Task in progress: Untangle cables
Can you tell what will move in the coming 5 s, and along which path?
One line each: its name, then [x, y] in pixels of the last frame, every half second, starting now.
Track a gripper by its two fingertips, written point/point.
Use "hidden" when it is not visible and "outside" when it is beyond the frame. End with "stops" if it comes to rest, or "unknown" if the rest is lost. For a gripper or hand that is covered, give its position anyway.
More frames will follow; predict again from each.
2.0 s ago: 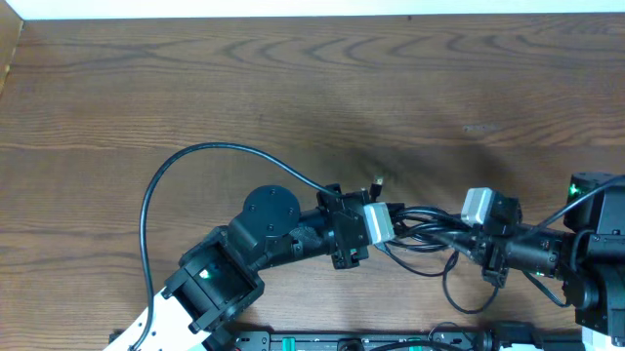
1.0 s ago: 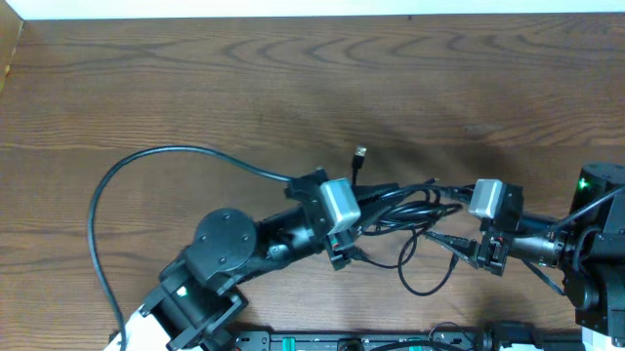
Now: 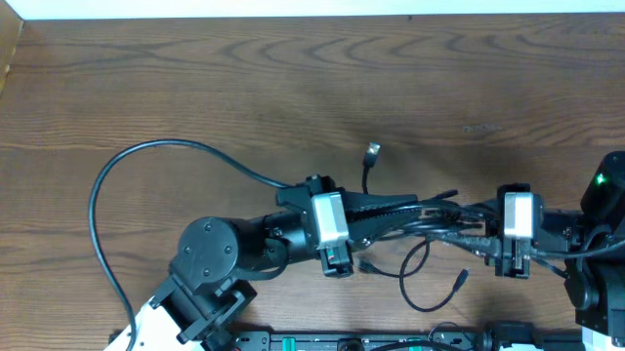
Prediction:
tangled black cables: [422, 226] [429, 216] [433, 208] [427, 207] [425, 206] [422, 206] [419, 207] [416, 213] [412, 229] [409, 246] [406, 255]
robot's left gripper: [418, 204]/[419, 207] [410, 198]/[410, 201] [374, 194]/[376, 196] [364, 196]/[366, 198] [357, 199]/[362, 206] [354, 195]/[364, 210] [333, 170]/[351, 188] [324, 183]/[342, 198] [315, 177]/[347, 211] [313, 173]/[349, 214] [304, 200]/[340, 240]
robot's right gripper: [427, 230]/[428, 220] [428, 210]/[428, 210] [434, 189]/[434, 189] [436, 185]/[436, 185] [438, 182]/[438, 182] [438, 182]/[438, 182] [434, 189]/[434, 189] [432, 191]/[432, 191] [434, 187]/[435, 184] [432, 193]/[432, 191] [426, 224]/[446, 191]

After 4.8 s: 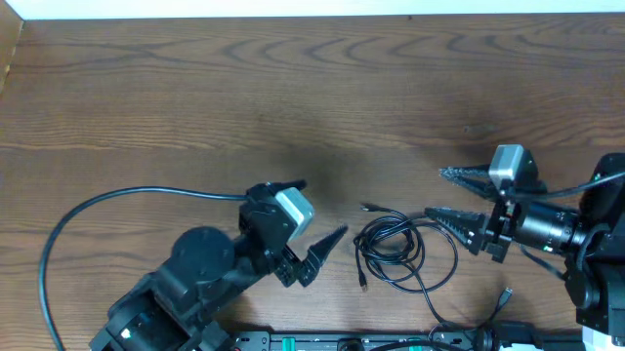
tangled black cables: [406, 255] [406, 255] [406, 255] [406, 255] [406, 255] [408, 261] [422, 279] [374, 220] [379, 214] [371, 222] [363, 236]
robot's left gripper: [306, 187]/[345, 229] [300, 194]/[339, 232] [282, 184]/[326, 214] [275, 180]/[321, 209] [273, 182]/[320, 210] [273, 182]/[319, 210] [273, 182]/[320, 210] [274, 181]/[320, 210] [312, 179]/[351, 223] [320, 171]/[356, 227] [326, 173]/[354, 216]
robot's right gripper: [427, 211]/[443, 176] [419, 251]/[436, 217] [390, 254]/[413, 226] [377, 279]/[399, 252] [370, 277]/[391, 251] [382, 272]/[386, 267] [386, 275]/[386, 275] [384, 209]/[384, 209] [390, 211]/[390, 211] [383, 222]/[383, 222] [379, 234]/[379, 234]

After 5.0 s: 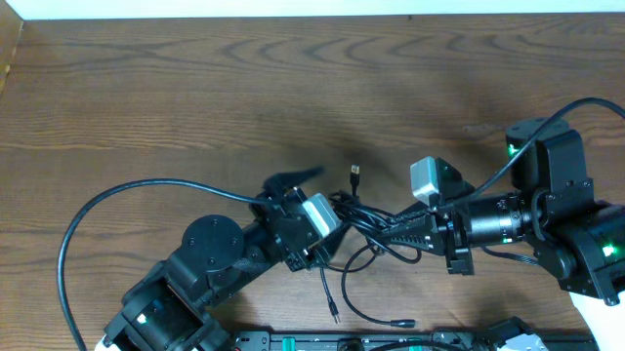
tangled black cables: [363, 236] [359, 240] [355, 232] [346, 222] [336, 211] [327, 201] [372, 223] [382, 213] [391, 203] [395, 194] [395, 186]
robot's left gripper: [326, 173]/[354, 216] [346, 202]/[348, 205] [339, 193]/[342, 197] [323, 187]/[326, 190] [312, 180]/[315, 182] [294, 172]/[298, 174] [358, 191]/[360, 194] [349, 171]/[385, 218] [340, 166]/[384, 207] [359, 174]/[401, 204] [376, 192]/[417, 220]
robot's right gripper: [379, 234]/[379, 234] [379, 237]/[379, 236] [385, 254]/[399, 195] [387, 240]/[406, 183] [388, 222]/[417, 172] [383, 227]/[407, 173] [381, 221]/[394, 175] [394, 195]/[394, 194] [403, 178]/[403, 177] [402, 175]/[403, 175] [400, 168]/[400, 168]

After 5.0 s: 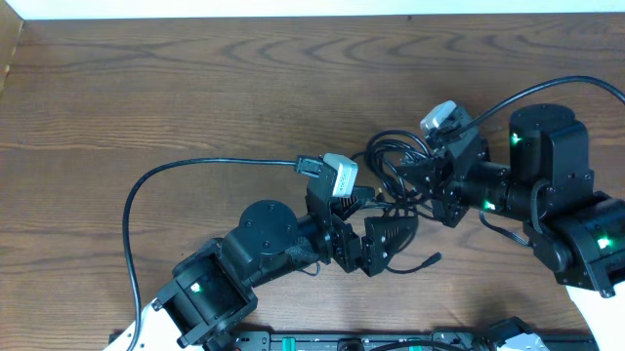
tangled black cables: [395, 186] [392, 195] [394, 200] [401, 210] [408, 209] [405, 203] [393, 189] [389, 181] stops
robot's left gripper: [376, 192]/[417, 220] [363, 183]/[407, 207] [369, 174]/[413, 199] [390, 179]/[392, 180] [401, 174]/[403, 175] [394, 171]/[396, 173] [375, 155]/[377, 156] [379, 152]/[381, 153] [390, 162]/[391, 163] stops
robot's right gripper: [400, 168]/[400, 168] [395, 181]/[396, 180] [396, 188]/[396, 187] [403, 187]/[403, 187] [420, 189]/[421, 189] [405, 212]/[447, 170] [399, 214]/[439, 172] [397, 213]/[437, 172] [403, 189]/[451, 159] [399, 196]/[443, 163] [396, 195]/[439, 157]

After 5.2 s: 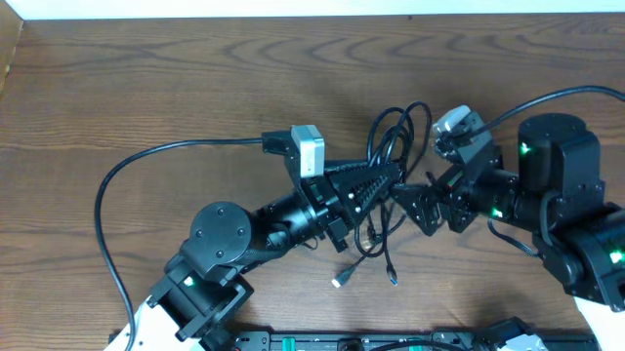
tangled black cables: [391, 178] [388, 180] [383, 181] [379, 182] [382, 183] [381, 178] [380, 177] [370, 169] [354, 157] [348, 158] [338, 148]
robot's left gripper: [395, 164]/[396, 166] [408, 170]/[409, 172] [386, 155]/[387, 156] [392, 162]/[393, 164] [395, 165]/[395, 166] [398, 168]/[398, 170] [396, 162]/[397, 163] [355, 135]/[355, 137] [295, 115]/[295, 117] [272, 97]/[271, 98] [235, 77]/[235, 78]
robot's right gripper: [391, 191]/[433, 153] [381, 179]/[421, 144] [384, 189]/[422, 152] [384, 195]/[418, 148] [377, 191]/[409, 141] [359, 181]/[386, 130] [364, 173]/[400, 134] [377, 176]/[417, 142] [406, 186]/[452, 160] [415, 185]/[463, 160] [435, 184]/[490, 164]

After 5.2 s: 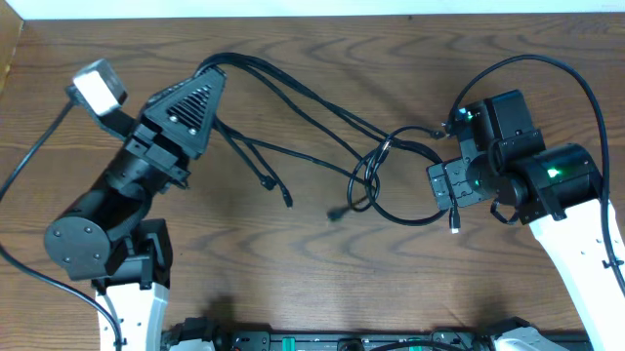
tangled black cables: [332, 143] [312, 138] [278, 125] [203, 107] [206, 115] [209, 131] [205, 150] [251, 161] [316, 168] [337, 177] [359, 171]
robot's left gripper: [215, 71]/[215, 72] [169, 56]/[169, 56] [128, 40]/[128, 40] [89, 41]/[89, 41] [93, 44]/[92, 44] [105, 47]/[105, 47] [157, 80]/[157, 81] [243, 106]/[243, 107] [309, 112]/[309, 114] [342, 119]/[342, 121] [358, 137]/[358, 139]
robot's right gripper: [438, 182]/[493, 164] [443, 180]/[499, 164] [451, 180]/[508, 165] [460, 178]/[519, 165] [473, 182]/[533, 171] [436, 197]/[482, 171] [395, 224]/[405, 175] [387, 203]/[398, 156] [372, 179]/[399, 145] [352, 155]/[395, 132] [395, 154]/[450, 144]

